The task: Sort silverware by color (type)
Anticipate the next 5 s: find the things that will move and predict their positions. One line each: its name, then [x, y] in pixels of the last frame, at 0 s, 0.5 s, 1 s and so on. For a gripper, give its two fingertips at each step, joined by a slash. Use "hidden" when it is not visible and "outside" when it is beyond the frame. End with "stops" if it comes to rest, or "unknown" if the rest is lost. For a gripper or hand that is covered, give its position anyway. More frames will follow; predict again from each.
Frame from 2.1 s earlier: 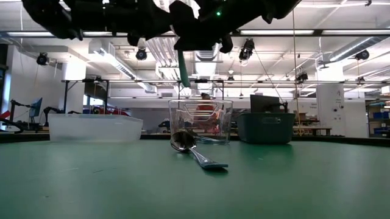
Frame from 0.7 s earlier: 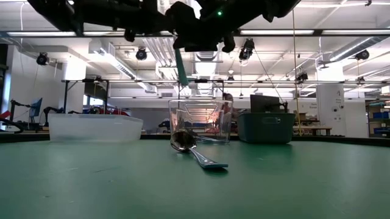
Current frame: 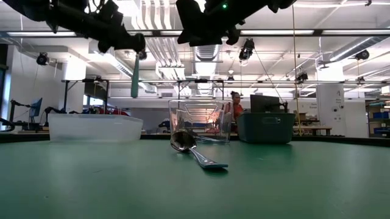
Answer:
teal plastic utensil: [136, 74] [121, 94] [109, 105] [104, 114] hidden hidden hidden hidden hidden hidden hidden
robot's left gripper: [142, 46]/[142, 46] [132, 72]/[132, 72] [127, 88]/[127, 88] [121, 102]/[121, 102] [120, 110]/[120, 110] [120, 112]/[120, 112] [121, 117]/[121, 117] [120, 120]/[120, 120] [117, 122]/[118, 122] [118, 117]/[120, 117] [128, 84]/[129, 83]
robot's right gripper: [179, 43]/[189, 45] [181, 46]/[191, 47] [183, 51]/[193, 52] [184, 53]/[193, 54] [186, 57]/[195, 57] [186, 58]/[195, 58] [186, 58]/[195, 58] [186, 58]/[195, 58] [186, 58]/[195, 58] [186, 58]/[196, 58] [182, 61]/[192, 67]

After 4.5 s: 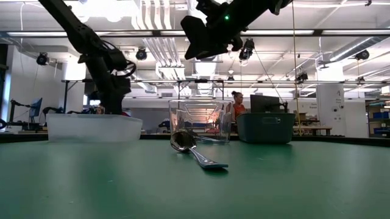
robot's left gripper: [118, 117]/[120, 117] [128, 84]/[129, 83] [131, 47]/[132, 44] [131, 38]/[131, 36] [131, 43]/[131, 41] [129, 32]/[130, 32] [127, 32]/[128, 32] [120, 29]/[121, 29] [108, 18]/[109, 17] stops
robot's right gripper: [186, 58]/[196, 58] [182, 61]/[192, 67] [165, 74]/[176, 83] [168, 87]/[181, 94] [167, 86]/[183, 95] [153, 96]/[172, 105] [178, 112]/[191, 117] [186, 115]/[191, 116] [188, 126]/[208, 127] [179, 145]/[201, 146] [191, 154]/[200, 154]

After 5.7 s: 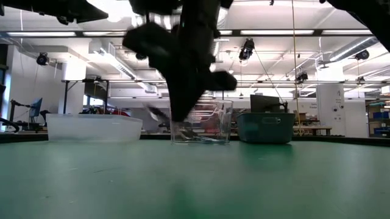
metal spoon: [175, 123] [156, 69] [164, 66] [173, 72] [181, 78] [188, 88] [192, 101] [195, 108] [198, 115] [201, 118] [203, 122]
robot's right gripper: [181, 124]/[181, 124] [155, 68]/[155, 68] [161, 64]/[161, 64] [175, 73]/[175, 73] [183, 79]/[183, 79] [183, 88]/[183, 88] [189, 100]/[189, 100] [191, 103]/[191, 103] [196, 112]/[196, 112] [199, 115]/[199, 115] [200, 120]/[201, 120]

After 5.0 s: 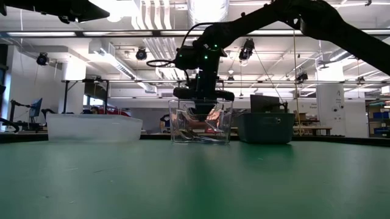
metal spoon: [204, 122] [205, 127] [205, 129] [205, 129] [205, 130] [205, 130] [205, 130] [205, 130] [203, 135] stops
robot's right gripper: [201, 120]/[201, 120] [203, 127]/[203, 127] [202, 128]/[203, 128] [202, 128]/[202, 128] [202, 129]/[203, 129] [201, 129]/[202, 129] [202, 129]/[202, 129] [201, 129]/[201, 129] [199, 129]/[203, 129] [197, 122]/[201, 122] [194, 90]/[196, 90]

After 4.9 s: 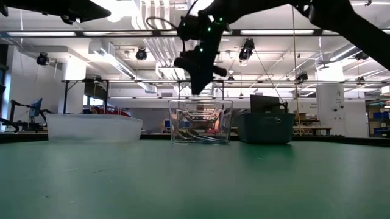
robot's left gripper: [111, 15]/[111, 15] [140, 19]/[140, 19] [175, 56]/[175, 56] [180, 72]/[180, 72] [195, 88]/[195, 88] [202, 106]/[202, 106] [207, 120]/[207, 120] [196, 127]/[196, 127] [195, 130]/[195, 130] [198, 92]/[198, 92] [171, 49]/[171, 49]
robot's right gripper: [194, 96]/[196, 96] [200, 73]/[201, 73] [205, 71]/[205, 71] [221, 64]/[222, 64] [229, 61]/[229, 61] [232, 69]/[233, 69] [231, 68]/[231, 69] [232, 71]/[232, 71] [232, 73]/[233, 73] [225, 67]/[225, 67] [204, 76]/[204, 76]

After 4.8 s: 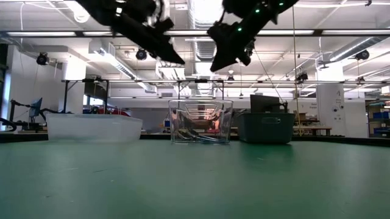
robot's left gripper: [184, 64]/[184, 64] [154, 39]/[154, 39] [142, 41]/[142, 41] stops
robot's right gripper: [211, 70]/[211, 70] [197, 85]/[197, 85] [193, 110]/[193, 110] [198, 131]/[198, 131] [196, 134]/[202, 134] [197, 137]/[202, 136] [200, 137]/[200, 137] [201, 127]/[201, 127] [209, 127]/[209, 127] [203, 126]/[203, 126] [186, 123]/[187, 124]

